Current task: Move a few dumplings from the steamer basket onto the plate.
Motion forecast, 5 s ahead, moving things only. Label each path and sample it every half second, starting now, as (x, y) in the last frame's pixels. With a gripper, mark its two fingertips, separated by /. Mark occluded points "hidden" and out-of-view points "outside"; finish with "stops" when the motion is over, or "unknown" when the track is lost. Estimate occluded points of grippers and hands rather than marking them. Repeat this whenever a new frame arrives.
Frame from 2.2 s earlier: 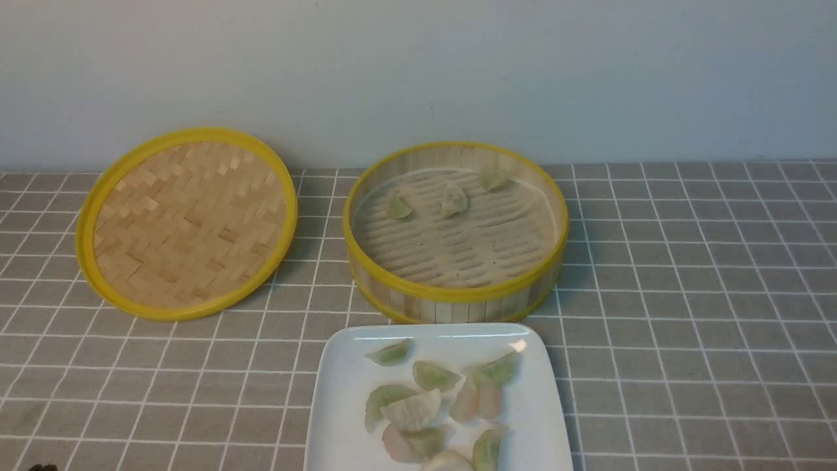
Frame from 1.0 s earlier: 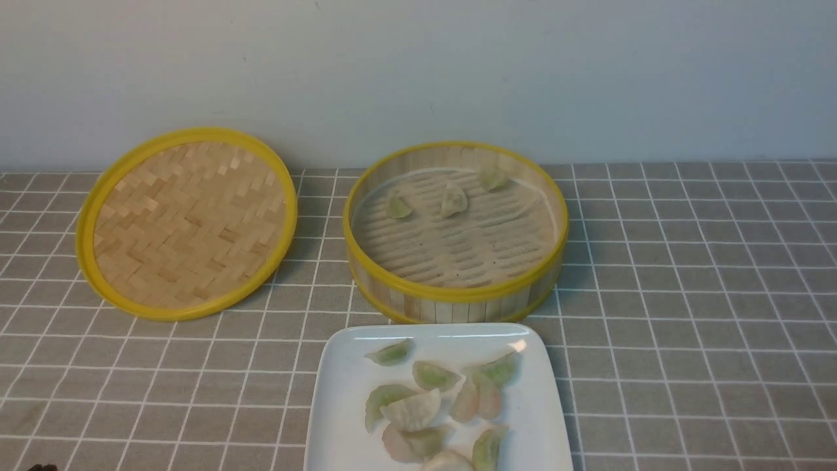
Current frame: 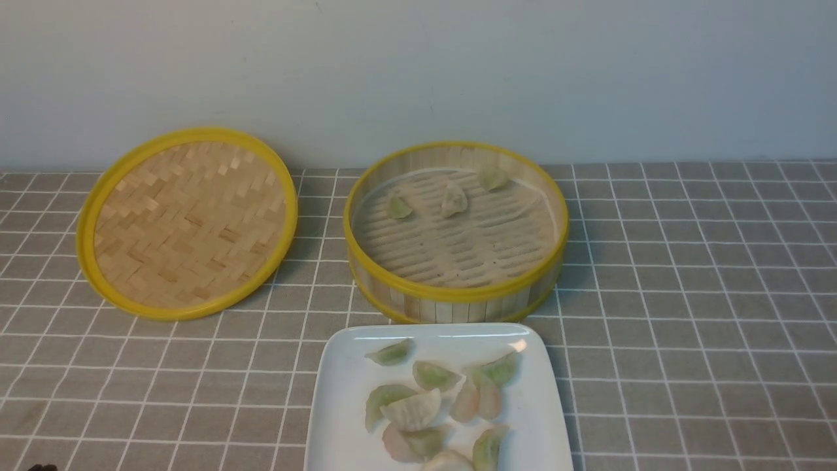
green dumpling: (399, 207) (399, 207) (399, 207) (399, 207) (399, 207) (399, 207) (399, 207) (401, 218) (408, 264) stops
robot's left gripper: outside (64, 454)/(64, 454) outside (194, 197)/(194, 197) (351, 193)/(351, 193) (399, 195)/(399, 195) (391, 181)/(421, 205) (396, 210)/(406, 216) (389, 193)/(389, 193) (410, 242)/(437, 249) (393, 259)/(427, 268)
robot's right gripper: outside outside outside (836, 186)/(836, 186) (805, 213)/(806, 213) (799, 227)/(799, 227) (793, 224)/(793, 224) (793, 225)/(793, 225) (781, 220)/(781, 220) (759, 241)/(760, 241) (758, 241)/(758, 241)

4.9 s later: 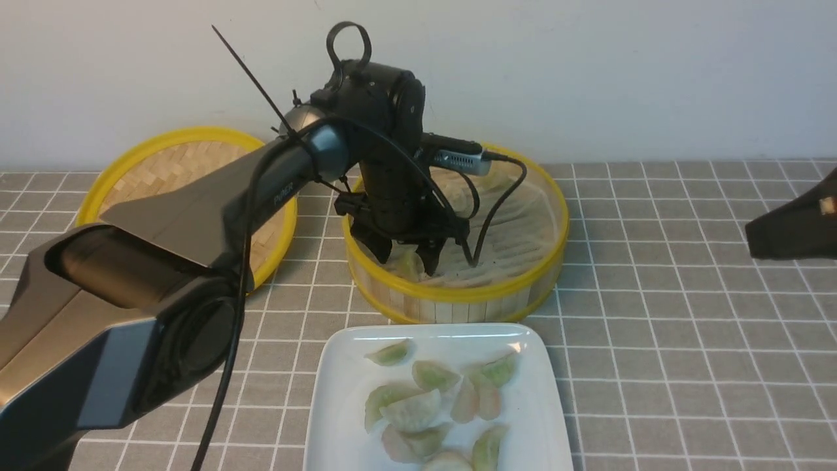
green dumpling: (408, 264) (410, 235) (379, 351) (366, 467) hidden (378, 470) stops
pale green dumpling: (493, 177) (493, 177) (493, 177) (493, 177) (493, 177) (493, 177) (493, 177) (493, 177) hidden (511, 126) (517, 153)
robot's left gripper: (391, 256)/(429, 267) (407, 251)/(421, 256) (383, 296)/(400, 303) (367, 467)/outside (370, 413)/(406, 438) (300, 287)/(300, 287) (150, 259)/(150, 259) outside outside outside (17, 245)/(17, 245)
robot's right gripper: (758, 241)/(759, 241) (758, 241)/(758, 241) (759, 240)/(760, 240) (759, 240)/(760, 240) (741, 214)/(741, 214) (573, 128)/(574, 128) (502, 167)/(511, 165) (484, 173)/(507, 169) (489, 182)/(503, 180) (499, 154)/(515, 151) (500, 142)/(518, 139)

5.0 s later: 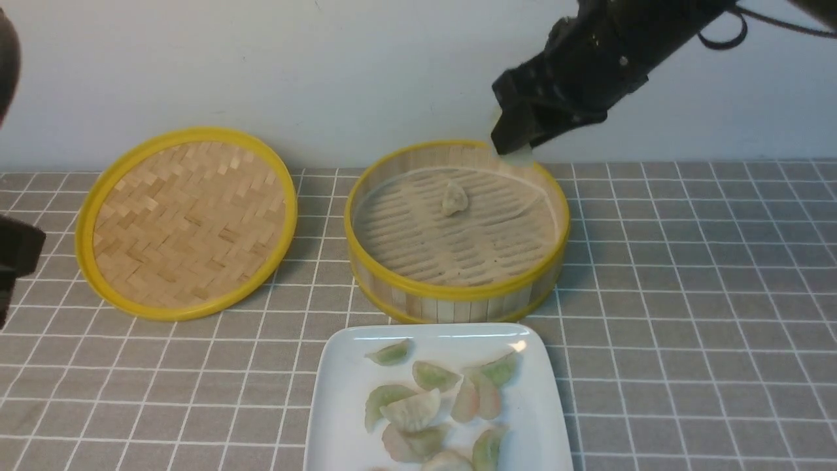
whitish dumpling: (454, 199) (454, 199) (454, 199) (454, 199) (454, 199) (455, 203) (458, 187) (472, 191) (530, 388) (536, 443) (533, 447)
robot's left gripper: (17, 245)/(17, 245) (67, 315)/(67, 315) (80, 308)/(80, 308) (75, 316)/(75, 316) (74, 317)/(74, 317) (74, 317)/(74, 317) (74, 317)/(74, 317) (74, 317)/(74, 317) (74, 317)/(74, 317) (74, 317)/(74, 317) (83, 302)/(83, 303)
robot's right gripper: (500, 142)/(518, 139) outside/(514, 462) outside/(494, 455) (459, 200)/(502, 184) (434, 206)/(468, 190) (436, 207)/(465, 192) (449, 207)/(465, 199) (452, 163)/(471, 156) (510, 406)/(530, 395) (513, 436)/(550, 414) (597, 285)/(601, 282)

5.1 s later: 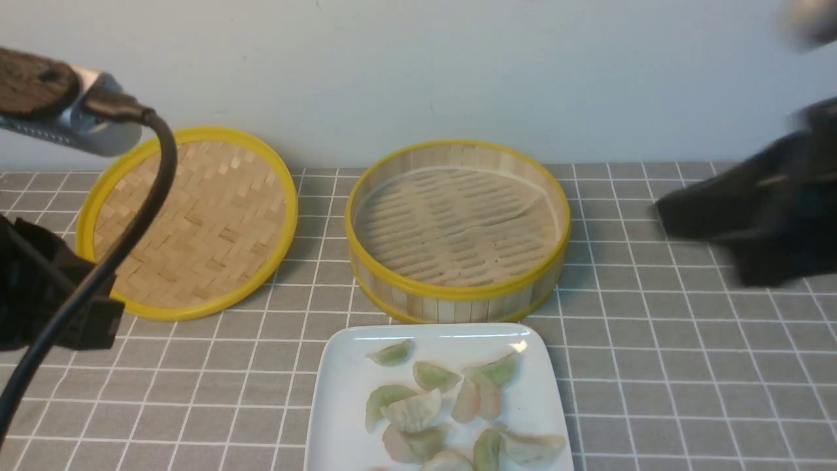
robot's left gripper: (91, 288)/(91, 288) (150, 206)/(150, 206) (127, 237)/(127, 237) outside outside (17, 397)/(17, 397) outside stops
robot's right gripper: (656, 229)/(658, 228) outside outside outside outside outside outside outside outside outside outside

